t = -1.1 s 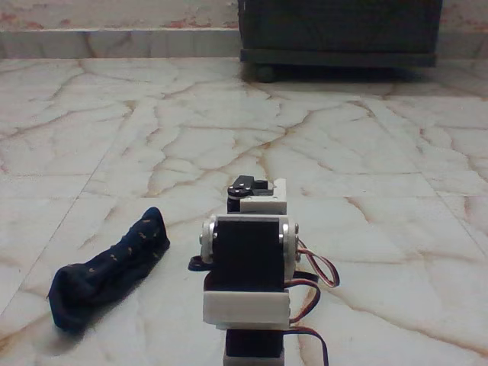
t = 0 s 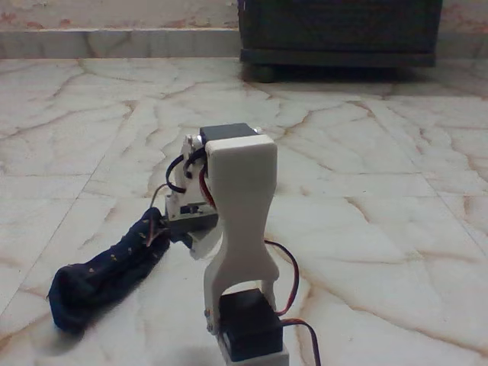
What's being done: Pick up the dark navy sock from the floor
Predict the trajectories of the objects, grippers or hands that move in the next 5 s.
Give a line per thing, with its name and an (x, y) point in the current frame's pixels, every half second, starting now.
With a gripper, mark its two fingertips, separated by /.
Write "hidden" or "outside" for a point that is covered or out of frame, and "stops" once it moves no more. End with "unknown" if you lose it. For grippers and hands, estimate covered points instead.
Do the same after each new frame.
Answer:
dark navy sock: (108, 272) (108, 273) (108, 274) (123, 269) (190, 244) (256, 239) (281, 239) (297, 227) (302, 212) (306, 211) (307, 212)
gripper: (196, 273)/(196, 273) (119, 293)/(114, 287) (102, 336)/(96, 330) (114, 333)/(114, 333) (191, 265)/(191, 265) (256, 251)/(256, 251) (280, 224)/(279, 224) (279, 213)/(279, 213) (290, 187)/(290, 187) stops

